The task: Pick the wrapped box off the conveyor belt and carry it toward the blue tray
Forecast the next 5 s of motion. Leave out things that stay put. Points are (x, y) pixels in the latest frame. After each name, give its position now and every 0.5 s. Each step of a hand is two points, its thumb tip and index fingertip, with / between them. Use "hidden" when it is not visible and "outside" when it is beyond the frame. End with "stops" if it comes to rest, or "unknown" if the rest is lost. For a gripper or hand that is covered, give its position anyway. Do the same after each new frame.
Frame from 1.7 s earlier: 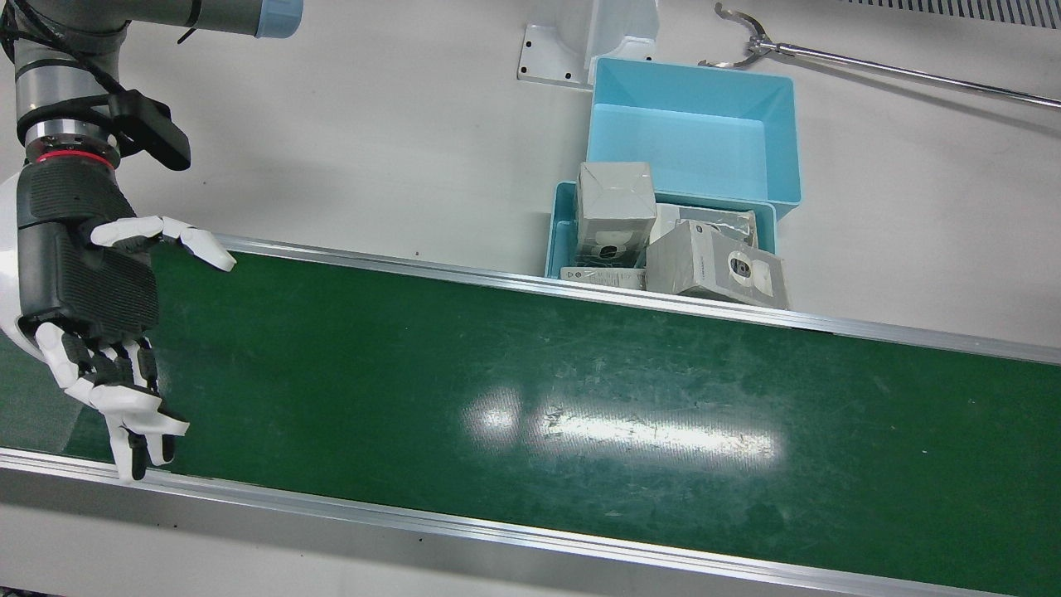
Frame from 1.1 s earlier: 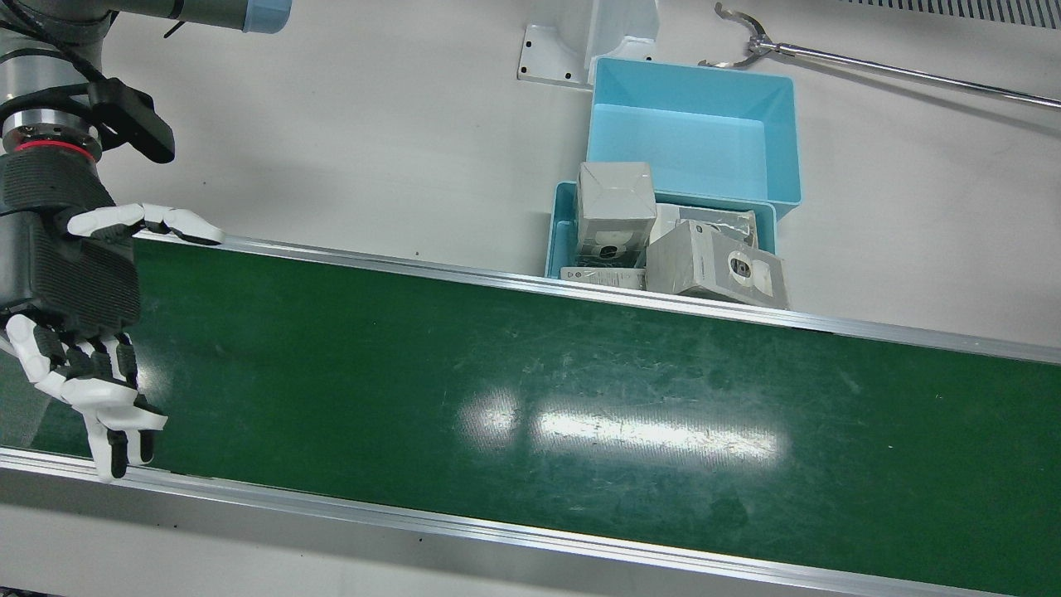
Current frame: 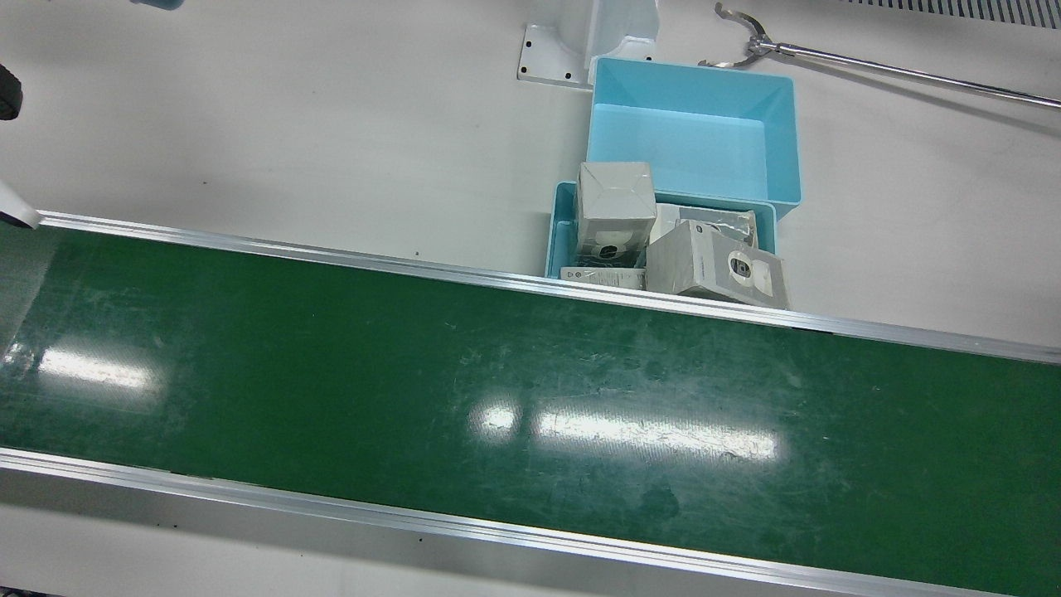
plastic-wrapped white box: hidden hidden hidden (1058, 488) (1052, 503) (1044, 510) (1034, 503) (1024, 497) (1012, 490) (988, 485) (964, 480)
five-fingered robot hand: outside outside outside outside outside (149, 268)/(106, 417) (179, 248)/(138, 456) (188, 262)/(145, 451) (195, 275)/(151, 446) (194, 284)/(150, 447) (192, 293)/(149, 448)

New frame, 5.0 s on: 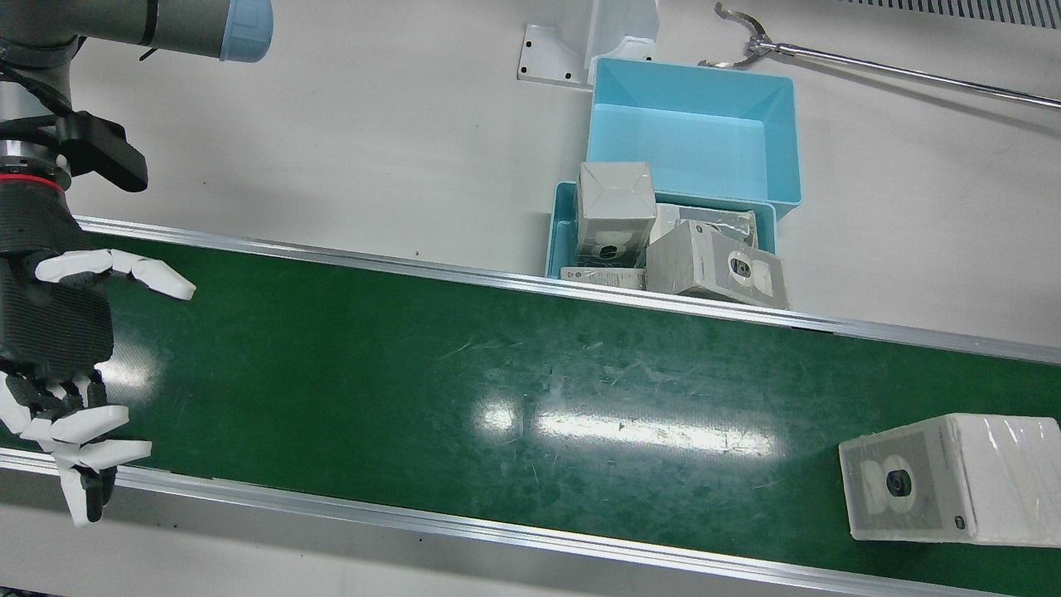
plastic-wrapped white box: (961, 479) (930, 474) (895, 468) (859, 463) (823, 459) (788, 453) (752, 448) (717, 443) (680, 438) (644, 432) (606, 426)
five-fingered robot hand: (192, 294)/(149, 448) (194, 257)/(166, 463) (213, 259)/(179, 465) (216, 263)/(178, 467) (210, 267)/(169, 468) (209, 268)/(170, 463) (208, 270)/(170, 457) (218, 274)/(184, 454) (238, 281)/(209, 452) (257, 286)/(232, 451) (269, 280)/(245, 454)

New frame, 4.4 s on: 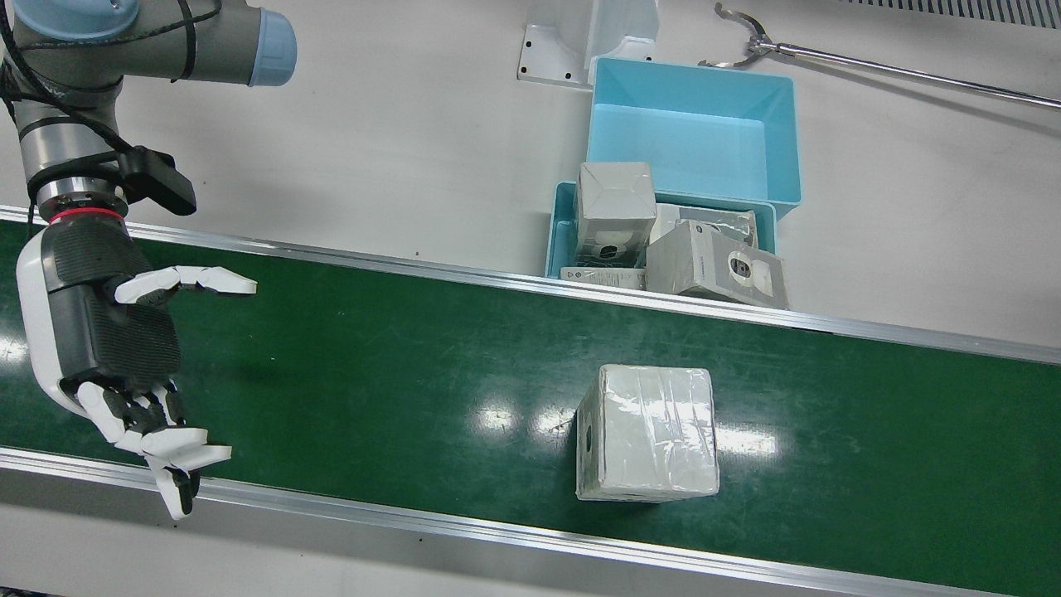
plastic-wrapped white box: (648, 433) (610, 427) (573, 421) (533, 417) (494, 412) (455, 407) (419, 402) (382, 396) (346, 391) (312, 387) (279, 383)
five-fingered robot hand: (255, 287)/(230, 451) (268, 281)/(244, 454) (280, 275)/(257, 456) (282, 284)/(259, 461) (284, 294)/(260, 466) (285, 302)/(262, 471) stops

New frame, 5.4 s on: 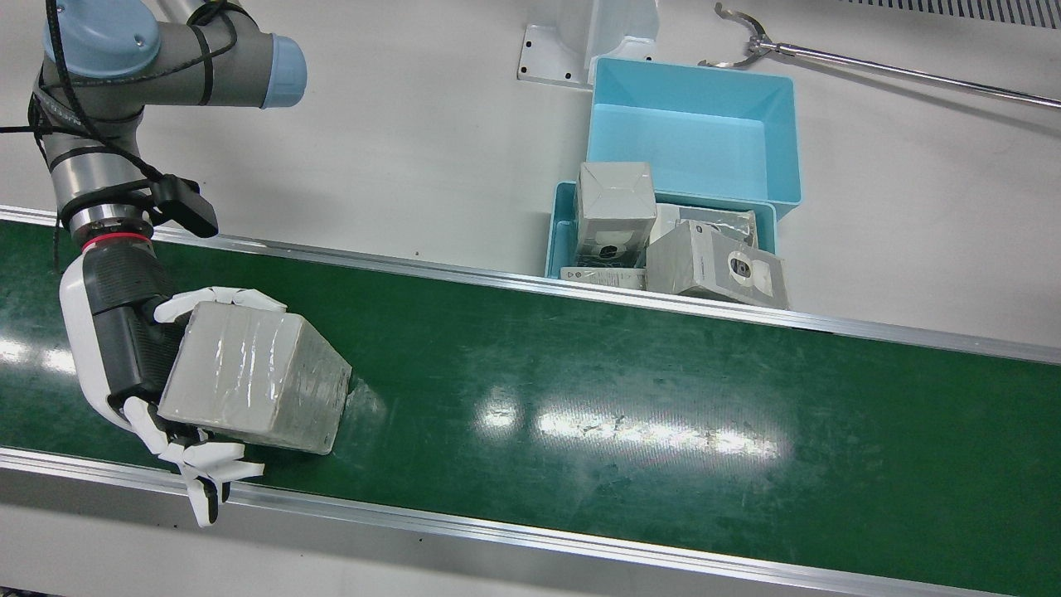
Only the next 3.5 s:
plastic-wrapped white box: (255, 380) (279, 326) (303, 273) (380, 234) (497, 206) (614, 177) (671, 196) (681, 253)
five-fingered robot hand: (285, 307)/(262, 468) (300, 253)/(291, 408) (315, 199)/(321, 349) (383, 162)/(399, 299) (489, 138)/(512, 258) (595, 114)/(625, 216) (654, 92)/(684, 201) (673, 73)/(698, 207)

